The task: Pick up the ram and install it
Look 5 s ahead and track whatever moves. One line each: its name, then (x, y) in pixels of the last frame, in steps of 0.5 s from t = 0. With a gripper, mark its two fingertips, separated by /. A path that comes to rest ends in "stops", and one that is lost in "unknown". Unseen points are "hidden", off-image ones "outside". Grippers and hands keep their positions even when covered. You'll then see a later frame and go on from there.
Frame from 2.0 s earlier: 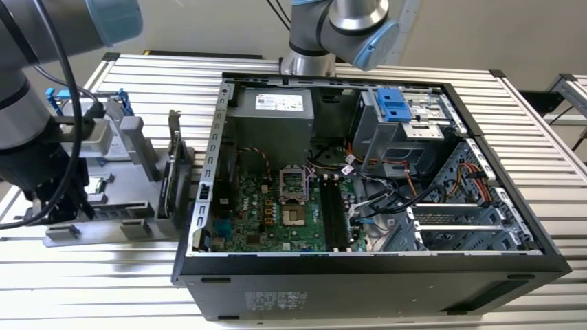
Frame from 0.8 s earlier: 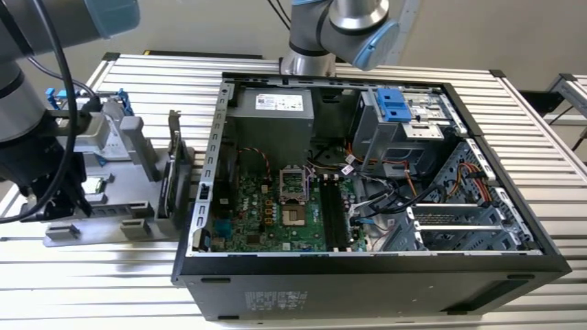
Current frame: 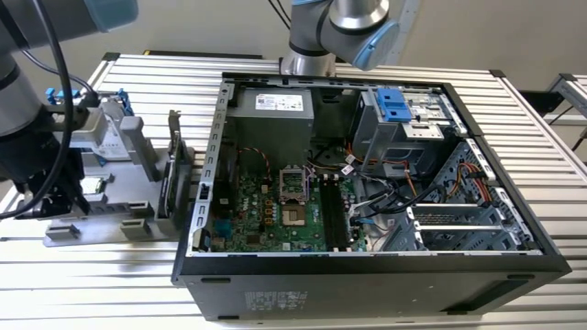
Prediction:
RAM stick: (84, 210) (84, 209) (83, 209) (81, 208) (81, 207) (80, 206) (79, 205) (78, 204) stops
gripper: (79, 212)/(79, 212) (78, 211)/(78, 211) (77, 210)/(77, 210) (76, 209)/(76, 209) (76, 208)/(76, 208) (75, 207)/(75, 207) (74, 207)/(74, 207) (74, 206)/(74, 206) stops

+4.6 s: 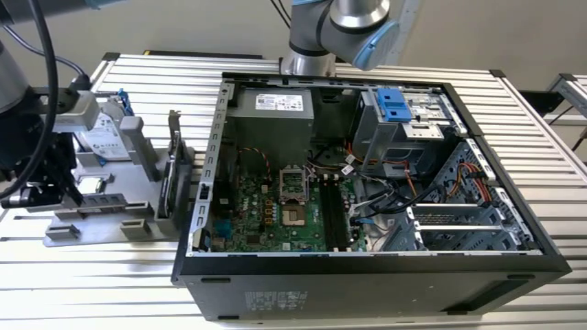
RAM stick: (76, 202) (75, 201) (73, 200) (73, 199) (72, 198) (71, 197) (69, 196) (68, 195) (67, 193) stops
gripper: (72, 203)/(72, 203) (71, 202)/(71, 202) (70, 201)/(70, 201) (69, 200)/(69, 200) (68, 199)/(68, 199) (66, 197)/(66, 197) (65, 196)/(65, 196) (64, 194)/(64, 194) stops

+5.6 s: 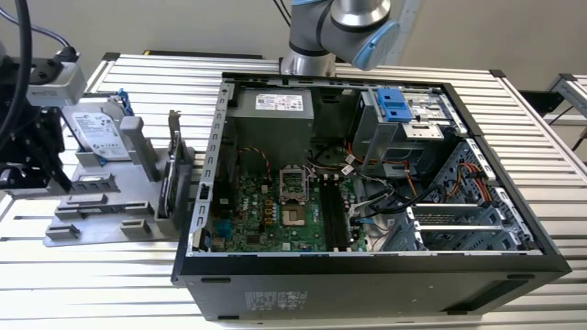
RAM stick: (63, 189) (62, 187) (60, 186) (59, 184) (58, 182) (56, 181) (55, 179) (54, 177) (53, 175) (51, 173) (49, 171)
gripper: (60, 190)/(60, 190) (58, 188)/(58, 188) (57, 186)/(57, 186) (55, 184)/(55, 184) (53, 182)/(53, 182) (52, 180)/(52, 180) (50, 179)/(50, 179) (49, 177)/(49, 177) (47, 175)/(47, 175) (46, 174)/(46, 174) (43, 170)/(43, 170)

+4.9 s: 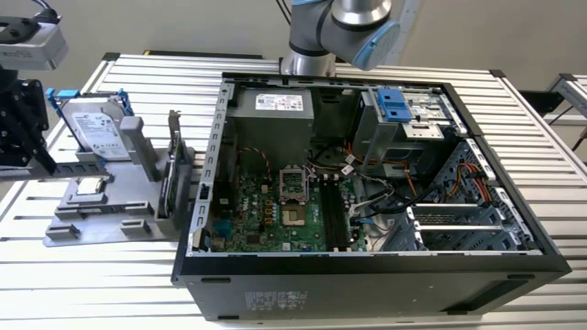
RAM stick: (50, 171) (48, 170) (47, 168) (46, 167) (45, 166) (43, 164) (42, 161) (40, 158) (38, 155) stops
gripper: (43, 171)/(43, 171) (41, 168)/(41, 168) (41, 168)/(41, 168) (40, 167)/(40, 167) (39, 166)/(39, 166) (37, 163)/(37, 163) (34, 161)/(34, 161) (32, 158)/(32, 158) (30, 155)/(30, 155) stops

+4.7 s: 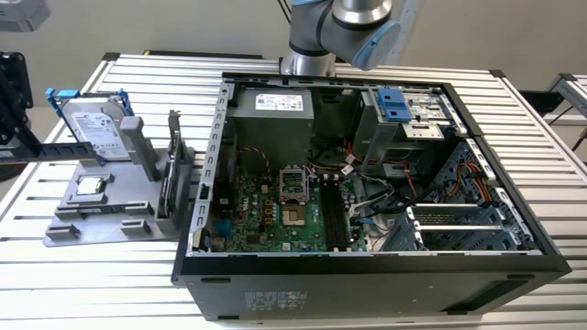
RAM stick: (37, 153) (39, 153) (42, 152) (44, 151) (44, 148) (45, 147) (50, 147) (60, 147) (70, 147) (74, 147) (81, 148)
gripper: (29, 153)/(29, 153) (32, 153)/(32, 153) (37, 153)/(37, 153) (40, 151)/(40, 151) (38, 148)/(38, 148) (39, 147)/(39, 147) (47, 147)/(47, 147) (57, 147)/(57, 147) (67, 147)/(67, 147) (73, 147)/(73, 147) (80, 147)/(80, 147)

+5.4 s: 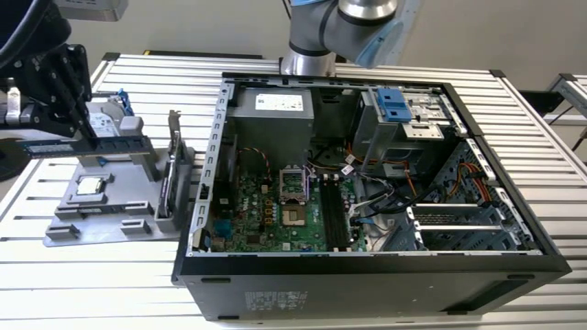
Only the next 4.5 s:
RAM stick: (88, 148) (95, 148) (102, 148) (107, 148) (114, 148) (121, 148) (128, 148) (137, 148) (147, 148) (154, 148)
gripper: (86, 147)/(86, 147) (93, 147)/(93, 147) (100, 147)/(100, 147) (107, 147)/(107, 147) (113, 147)/(113, 147) (120, 147)/(120, 147) (128, 147)/(128, 147) (137, 148)/(137, 148) (147, 148)/(147, 148) (157, 148)/(157, 148)

